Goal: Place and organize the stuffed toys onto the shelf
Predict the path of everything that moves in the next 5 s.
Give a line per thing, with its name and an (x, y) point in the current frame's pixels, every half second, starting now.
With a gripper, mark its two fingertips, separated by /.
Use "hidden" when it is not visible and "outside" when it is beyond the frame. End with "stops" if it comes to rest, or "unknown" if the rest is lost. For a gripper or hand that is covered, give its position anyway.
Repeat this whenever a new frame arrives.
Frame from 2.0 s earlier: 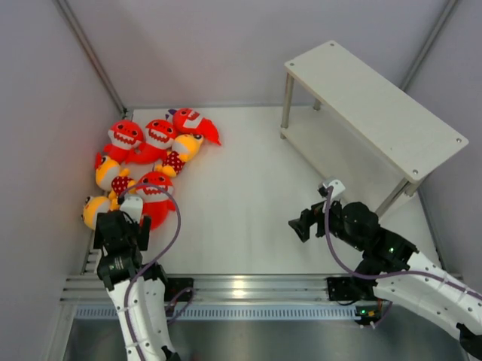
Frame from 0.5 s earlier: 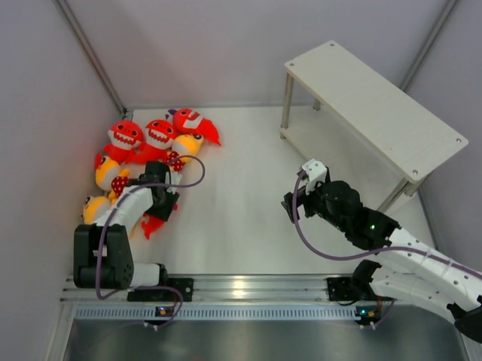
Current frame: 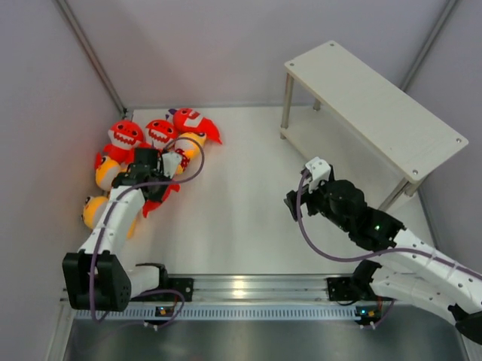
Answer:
red shark plush: (155, 184) (223, 155) (319, 170) (347, 166) (353, 160) stops
red shark plush: (154, 142) (154, 142) (154, 142) (154, 142) (154, 142) (154, 142) (154, 142) hidden (154, 142) (154, 139) (145, 119)
robot's left gripper: (158, 195)/(158, 195) (216, 172)/(216, 172) (302, 182)/(302, 182) (332, 177)/(332, 177) (339, 168)/(342, 182) (336, 166)/(341, 189) (304, 185)/(306, 213) (152, 152)/(174, 167) (132, 153)/(150, 165) (141, 151)/(152, 160) (146, 138)/(147, 139)
robot's right gripper: (286, 198)/(310, 181) (311, 146)/(345, 130) (373, 125)/(414, 122) (364, 132)/(403, 128) (364, 140)/(402, 135) (360, 142)/(398, 137) (348, 148)/(383, 141) (318, 145)/(351, 133) (303, 153)/(336, 138) (301, 153)/(333, 137) (308, 152)/(342, 136)

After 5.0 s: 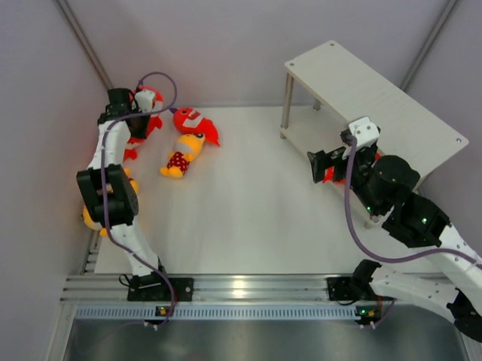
red shark plush: (352, 162) (352, 162) (352, 162) (353, 162) (356, 165) (361, 170) (368, 177) stops
red shark plush: (144, 117) (267, 139) (311, 145) (316, 142) (332, 146) (341, 151) (349, 158) (339, 146) (341, 148) stops
robot's left gripper: (145, 134)/(146, 134) (244, 154)/(245, 156) (287, 163)/(287, 164) (292, 155)/(292, 157) (314, 162)/(315, 164) (323, 167)/(323, 169) (331, 170)/(332, 172) (325, 158)/(327, 161) (326, 153)/(335, 169) (323, 151)/(333, 172) (308, 153)/(317, 176)
robot's right gripper: (310, 152)/(344, 136) (333, 155)/(368, 143) (338, 157)/(372, 147) (338, 160)/(371, 150) (340, 163)/(372, 155) (341, 166)/(374, 157) (343, 167)/(376, 159) (346, 168)/(378, 160) (345, 168)/(377, 160) (346, 169)/(379, 161) (348, 170)/(381, 163)

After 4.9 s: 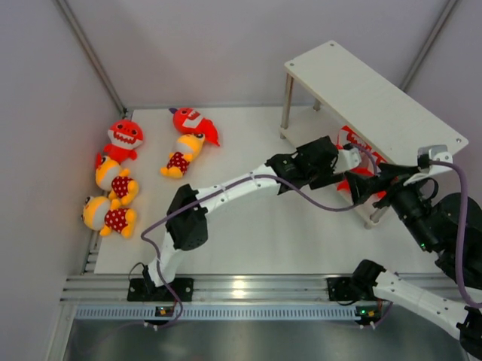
red shark plush: (195, 125) (195, 125) (195, 125) (191, 123) (185, 123) (206, 142) (256, 181) (281, 151) (305, 130) (316, 123) (316, 124)
yellow polka-dot frog plush: (183, 154) (183, 154) (183, 154) (180, 156) (176, 159) (178, 174) (169, 173) stops
robot's left gripper: (311, 151)/(321, 175) (230, 145)/(244, 164) (204, 131)/(223, 137) (195, 132)/(213, 136) (200, 136)/(201, 136) (208, 153)/(208, 153) (241, 184)/(241, 184) (264, 154)/(264, 154) (291, 135)/(291, 136) (302, 137)/(302, 138) (296, 128)/(299, 150)
robot's right gripper: (348, 170)/(380, 163) (345, 170)/(378, 161) (334, 169)/(367, 160) (331, 168)/(364, 159) (327, 168)/(361, 158) (336, 169)/(370, 159) (345, 172)/(377, 162) (352, 175)/(384, 166) (367, 177)/(400, 170) stops

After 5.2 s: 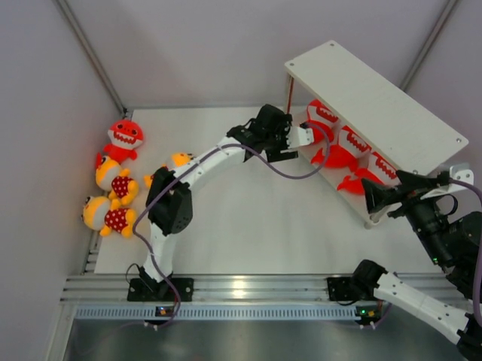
yellow polka-dot frog plush: (172, 171) (173, 171) (174, 170) (176, 170) (175, 170) (178, 158) (188, 135) (196, 127) (200, 127) (210, 128) (242, 109)
robot's left gripper: (278, 130)/(282, 154) (159, 126)/(176, 144) (147, 163)/(161, 175) (161, 150)/(175, 161) (173, 146)/(187, 159) (187, 152)/(187, 152) (190, 103)/(191, 103) (194, 106)/(194, 106) (198, 105)/(198, 105) (193, 108)/(210, 109) (182, 84)/(212, 91)
robot's right gripper: (365, 177)/(398, 170) (349, 175)/(382, 164) (342, 175)/(373, 163) (334, 173)/(366, 161) (331, 173)/(363, 161) (328, 171)/(360, 159) (236, 151)/(258, 139) (193, 147)/(210, 143) (195, 144)/(210, 142) (209, 145)/(210, 145) (230, 128)/(230, 128)

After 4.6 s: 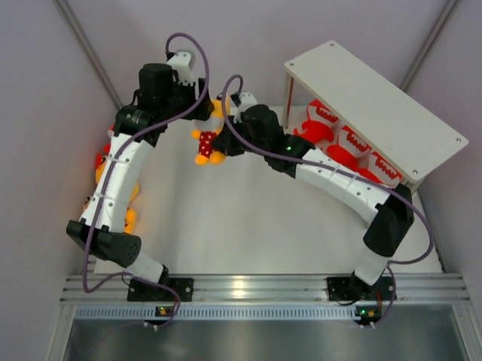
yellow polka-dot frog plush: (214, 129) (253, 101) (332, 77) (387, 85) (381, 89) (348, 59) (337, 54) stops
yellow polka-dot frog plush: (115, 180) (115, 180) (115, 180) (115, 180) (115, 180) (115, 180) (115, 180) (115, 180) (115, 180) (115, 179) (142, 151)
robot's left gripper: (190, 103)/(212, 106) (181, 80)/(211, 89) (167, 87)/(199, 96) (175, 103)/(204, 112) (174, 105)/(203, 115) (174, 104)/(203, 115) (174, 107)/(203, 117) (174, 108)/(202, 118) (109, 182)/(137, 184) (115, 189)/(138, 185) (138, 176)/(139, 176)
robot's right gripper: (213, 144)/(214, 144) (242, 122)/(243, 122) (338, 86)/(339, 86) (385, 111)/(385, 111) (385, 109)/(385, 110) (338, 72)/(339, 72) (330, 60)/(335, 73) (345, 59)/(357, 73) (362, 88)/(382, 94) (360, 101)/(381, 107) (359, 103)/(379, 108)

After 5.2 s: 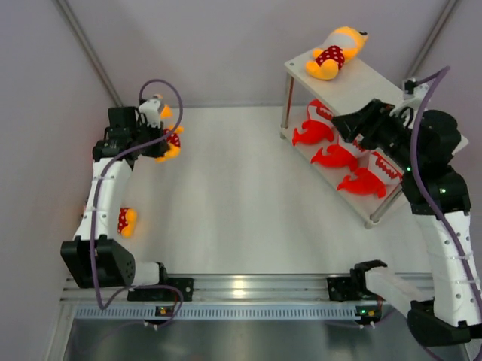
yellow polka-dot frog plush: (162, 130) (187, 106) (202, 110) (217, 112) (302, 57) (380, 70) stops
robot's left gripper: (166, 148)/(166, 148) (199, 129)/(199, 129) (203, 131)/(203, 131) (190, 123)/(209, 129) (167, 117)/(192, 123) (163, 124)/(189, 130) (163, 124)/(189, 130) (163, 125)/(189, 131) (150, 131)/(177, 137) (102, 198)/(129, 194) (79, 214)/(106, 206)
robot's right gripper: (333, 118)/(351, 120) (215, 144)/(233, 137) (208, 137)/(212, 135) (224, 132)/(225, 131) (311, 74)/(312, 74) (367, 91)/(367, 91) (363, 86)/(365, 92) (371, 90)/(377, 105) (382, 93)/(394, 106) (382, 98)/(396, 109) (381, 99)/(397, 109)

